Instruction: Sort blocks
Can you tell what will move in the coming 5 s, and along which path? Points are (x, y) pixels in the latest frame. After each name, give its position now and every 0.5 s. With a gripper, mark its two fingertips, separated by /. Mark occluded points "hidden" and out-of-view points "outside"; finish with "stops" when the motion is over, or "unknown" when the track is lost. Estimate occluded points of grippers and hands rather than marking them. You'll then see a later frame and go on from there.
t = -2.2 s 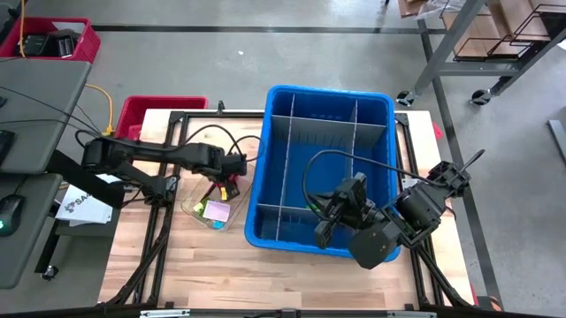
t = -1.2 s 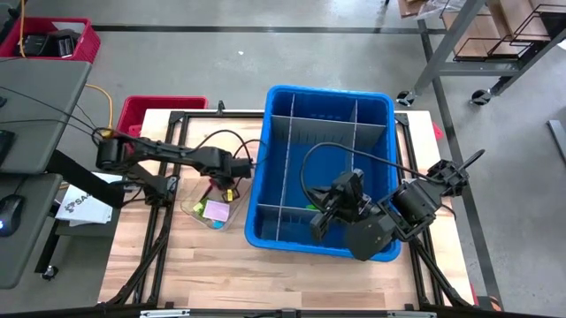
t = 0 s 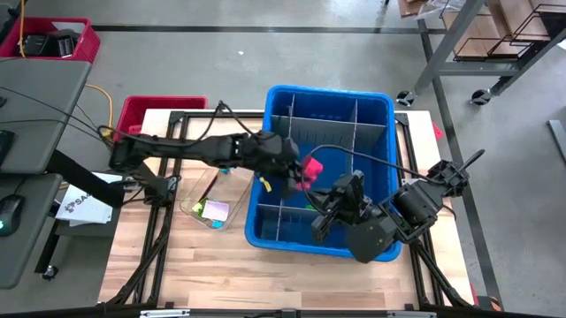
long red brick: (309, 173) (305, 182) (302, 192) stops
robot's left gripper: (308, 173)/(310, 180) (290, 177)/(294, 191) (268, 163)/(272, 179) (213, 191)/(215, 206) (216, 199)/(216, 213) (224, 203)/(221, 217) (225, 206)/(221, 220) (218, 207)/(218, 208) (225, 198)/(225, 200) (216, 192)/(224, 197) (205, 199)/(216, 202)

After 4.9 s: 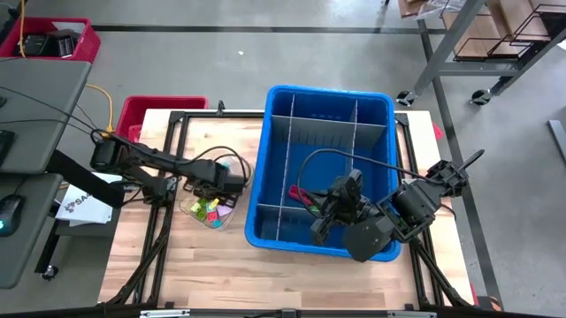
blue divided bin: (324, 172) (324, 172) (324, 172) (325, 172) (329, 172) (331, 172) (331, 172) (331, 172) (333, 172) stops
clear plastic tray: (217, 193) (225, 189) stops
lilac note pad: (222, 205) (232, 205) (240, 202) (244, 199) (245, 200) (243, 201) (241, 201) stops
small cyan block: (217, 223) (233, 219) (244, 216) (246, 215) (246, 215) (244, 219) (241, 219) stops
small red block: (212, 216) (228, 214) (237, 212) (239, 211) (239, 211) (236, 216) stops
small lime block: (203, 201) hidden hidden hidden hidden hidden hidden (218, 205) hidden hidden hidden
small lime block: (202, 214) (216, 214) (225, 213) (226, 212) (226, 212) (224, 216) stops
pale yellow-green block: (196, 208) (210, 208) (219, 208) (220, 208) (220, 208) (218, 212) stops
pale mint block: (210, 208) (223, 207) (232, 205) (234, 204) (234, 204) (232, 208) (228, 208) stops
robot's left gripper: (207, 197)/(218, 201) (218, 200)/(229, 201) (236, 188)/(241, 196) (246, 184)/(241, 194) (250, 186)/(243, 195) (243, 193)/(242, 195) (244, 185)/(244, 185) (242, 188)/(242, 189) (248, 193)/(242, 201) (247, 192)/(242, 199) (236, 187)/(232, 194)
robot's right gripper: (305, 191)/(305, 191) (307, 192)/(307, 192) (307, 192)/(307, 192) (302, 192)/(302, 192) (299, 181)/(299, 181) (296, 180)/(296, 180) (296, 181)/(296, 181) (295, 188)/(295, 188) stops

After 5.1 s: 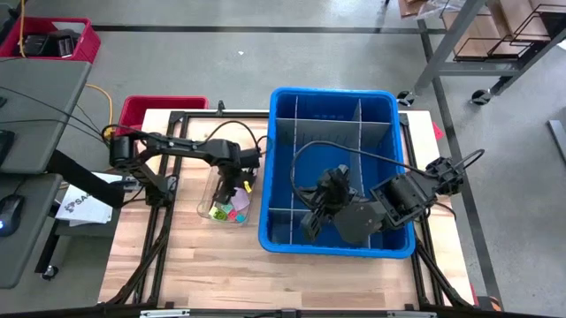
clear plastic tray: (226, 186) (231, 187) (235, 187) (238, 187) (237, 188) (223, 189) (212, 188) stops
lilac note pad: (239, 200) (241, 201) (244, 199) (247, 198) (245, 199) (228, 202) (215, 205) (218, 198) (241, 169) (275, 130) (281, 102)
small cyan block: (240, 218) (241, 219) (243, 218) (244, 217) (243, 218) (226, 220) (210, 220) stops
small red block: (233, 215) (233, 216) (236, 214) (238, 213) (237, 213) (220, 214) (204, 214) stops
small lime block: (220, 216) (222, 215) (224, 213) (227, 212) (225, 212) (209, 212) (195, 209) stops
pale yellow-green block: (214, 211) (216, 210) (218, 209) (221, 207) (219, 206) (203, 207) (191, 203) stops
pale mint block: (226, 208) (228, 208) (231, 207) (234, 205) (232, 205) (215, 207) (204, 204) stops
dark pen: (218, 189) (222, 189) (226, 187) (229, 185) (228, 185) (214, 185) (206, 184) stops
robot's left gripper: (238, 189)/(234, 196) (250, 192)/(246, 199) (251, 192)/(245, 198) (255, 188)/(249, 193) (252, 191)/(246, 196) (231, 194)/(226, 198) (220, 197)/(218, 199) (210, 198)/(210, 198) (230, 157)/(230, 157) (267, 130)/(267, 130) (271, 106)/(271, 106)
robot's right gripper: (294, 190)/(294, 190) (294, 190)/(294, 190) (294, 188)/(294, 188) (293, 184)/(293, 184) (292, 185)/(292, 185) (291, 185)/(291, 185) (291, 185)/(291, 185) (291, 187)/(291, 187) (294, 187)/(294, 187) (328, 182)/(328, 182) (364, 118)/(364, 118)

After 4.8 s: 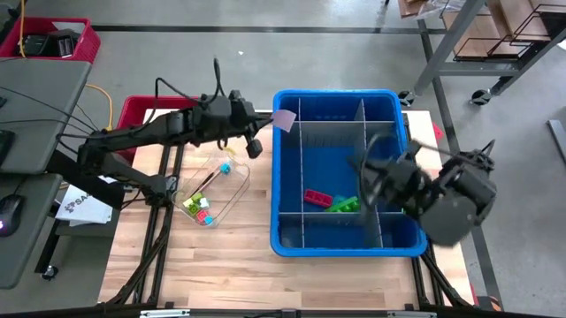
lilac note pad: (283, 120) (282, 89) (286, 105) (287, 166) (286, 190) stops
robot's left gripper: (272, 119)/(272, 119) (267, 76)/(267, 76) (288, 120)/(288, 120) (281, 148)/(281, 150) (252, 150)/(255, 160) (212, 170)/(217, 179) (220, 168)/(226, 176) (226, 161)/(232, 168) (230, 165)/(232, 169) (226, 137)/(229, 141) (308, 149)/(309, 155)
robot's right gripper: (348, 155)/(348, 155) (389, 77)/(389, 77) (390, 75)/(390, 75) (367, 107)/(367, 107) (356, 124)/(356, 124) (319, 129)/(319, 129) (304, 130)/(304, 130) (304, 130)/(304, 130) (304, 131)/(304, 131) (318, 135)/(318, 135) (341, 123)/(341, 123)

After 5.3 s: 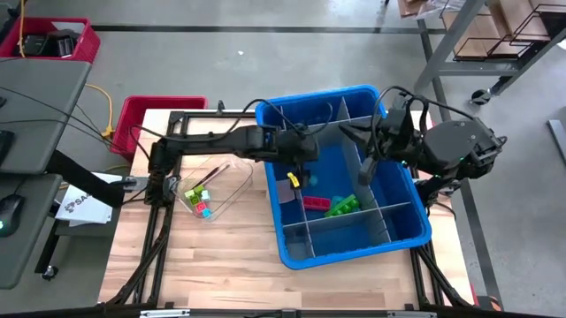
clear plastic tray: (215, 186) (215, 186) (215, 186) (215, 186) (215, 184) (217, 183) (222, 181) (229, 179) stops
small cyan block: (206, 212) (206, 212) (206, 212) (206, 212) (204, 210) (204, 209) (212, 206) (221, 201) stops
small red block: (201, 207) (201, 207) (201, 207) (201, 206) (200, 204) (200, 202) (207, 200) (216, 196) stops
small lime block: (195, 200) (195, 200) (195, 200) (195, 199) (195, 197) (196, 195) (203, 192) (210, 189) stops
pale yellow-green block: (189, 194) (189, 194) (189, 194) (189, 194) (190, 191) (192, 189) (199, 186) (207, 183) stops
robot's left gripper: (312, 149)/(314, 168) (249, 143)/(257, 164) (206, 172)/(215, 186) (206, 173)/(213, 184) (210, 175)/(215, 183) (192, 183)/(198, 192) (193, 186)/(199, 195) (218, 180)/(224, 187) (223, 172)/(231, 183) (224, 173)/(232, 184) (222, 178)/(224, 182)

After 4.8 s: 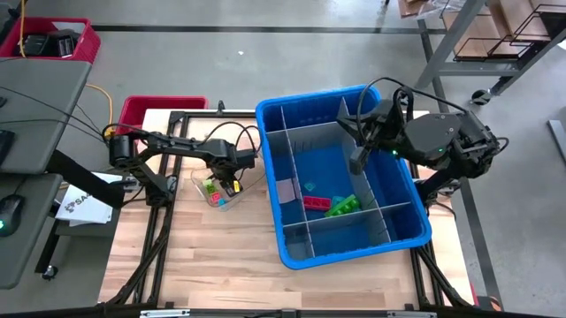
small cyan block: (221, 201) (221, 201) (221, 201) (221, 201) (221, 201) (221, 206) (225, 212) stops
small red block: (216, 196) (216, 196) (216, 196) (216, 196) (216, 196) (216, 200) (220, 207) stops
small lime block: hidden (239, 161) (302, 154) (310, 171) (319, 188) stops
small lime block: (210, 189) (210, 189) (210, 189) (210, 189) (210, 189) (210, 193) (213, 201) stops
pale yellow-green block: (207, 183) (207, 183) (207, 183) (207, 183) (207, 183) hidden (210, 197) stops
pale mint block: hidden (236, 189) (236, 189) hidden hidden (237, 194) (238, 199) (237, 203) hidden (309, 144) (314, 180)
robot's left gripper: (222, 177)/(225, 182) (236, 161)/(238, 165) (300, 154)/(302, 159) (284, 154)/(288, 174) (233, 172)/(245, 183) (228, 188)/(244, 190) (230, 198)/(246, 200) (239, 200)/(243, 201) (247, 135)/(251, 136) (306, 141)/(310, 146) (298, 139)/(307, 151)

